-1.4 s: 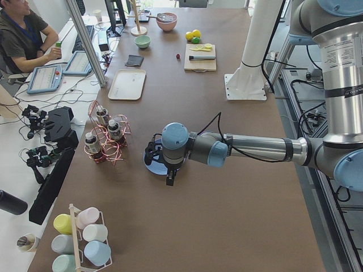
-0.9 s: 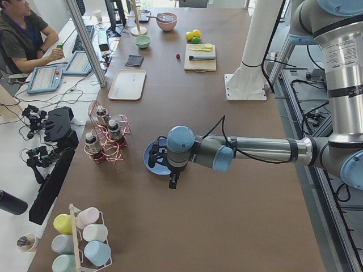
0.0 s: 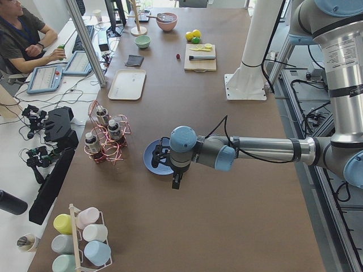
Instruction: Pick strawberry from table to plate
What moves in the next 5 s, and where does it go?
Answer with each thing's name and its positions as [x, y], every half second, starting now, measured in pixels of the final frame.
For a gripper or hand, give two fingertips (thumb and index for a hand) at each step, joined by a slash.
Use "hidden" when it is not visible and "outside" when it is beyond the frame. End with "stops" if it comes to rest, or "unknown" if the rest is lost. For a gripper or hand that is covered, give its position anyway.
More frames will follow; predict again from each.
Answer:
hand on the left: [61, 49]/[65, 52] [58, 47]/[62, 50] [55, 45]/[59, 48] [53, 43]/[57, 47] [53, 43]/[57, 46] [53, 44]/[57, 47] [57, 46]/[61, 50] [57, 45]/[62, 50] [55, 42]/[61, 47] [48, 34]/[54, 37] [44, 33]/[48, 34]
hand on the right: [27, 49]/[26, 52] [38, 44]/[39, 47] [49, 40]/[52, 41] [60, 35]/[65, 35] [62, 35]/[67, 35] [62, 36]/[67, 35] [64, 38]/[69, 37] [43, 49]/[44, 51] [28, 55]/[27, 58] [26, 50]/[25, 54] outside
robot's left gripper: [176, 185]/[180, 166] [178, 186]/[182, 168] [181, 190]/[185, 171] [182, 190]/[185, 170] [181, 189]/[184, 170] [170, 191]/[175, 172] [158, 183]/[162, 166] [156, 178]/[161, 163] [158, 181]/[162, 166] [159, 182]/[162, 170] [160, 179]/[161, 173]

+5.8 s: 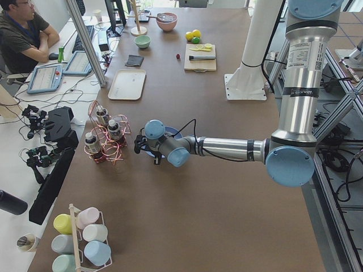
blue plate: [163, 143] [170, 115] [178, 87] [188, 82] stops
robot's left gripper: [159, 159]/[159, 159] [163, 125]/[163, 124] [177, 100]/[177, 99] [188, 94]/[188, 94] [189, 94]/[189, 94] [187, 98]/[187, 90] [182, 104]/[182, 93] [173, 117]/[175, 106] [171, 120]/[173, 109] stops
robot's right gripper: [186, 5]/[185, 1] [184, 5]/[184, 2] [181, 7]/[181, 4] [181, 9]/[179, 5] [180, 10]/[178, 7] [178, 12]/[176, 9] [176, 25]/[176, 22] [177, 48]/[178, 43] [177, 58]/[178, 53] [177, 60]/[178, 55] [177, 58]/[177, 56]

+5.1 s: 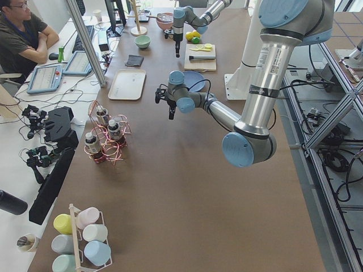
red strawberry: [178, 56] [182, 62] [189, 77] [189, 80] stops
robot's left gripper: [171, 120]/[173, 108] [166, 123]/[169, 111] [159, 132]/[163, 120] [159, 134]/[163, 121] [159, 134]/[163, 121] [159, 134]/[163, 121] [158, 132]/[161, 119] [151, 135]/[155, 122] [148, 149]/[155, 134] [153, 170]/[159, 153] [153, 181]/[159, 162]
robot's right gripper: [177, 58]/[177, 56] [180, 63]/[180, 61] [188, 79]/[188, 77] [189, 84]/[189, 82] [188, 84]/[189, 82] [186, 84]/[188, 79] [180, 69]/[182, 63] [174, 41]/[175, 36] [175, 17]/[174, 13] [179, 9]/[178, 5] [180, 9]/[179, 5]

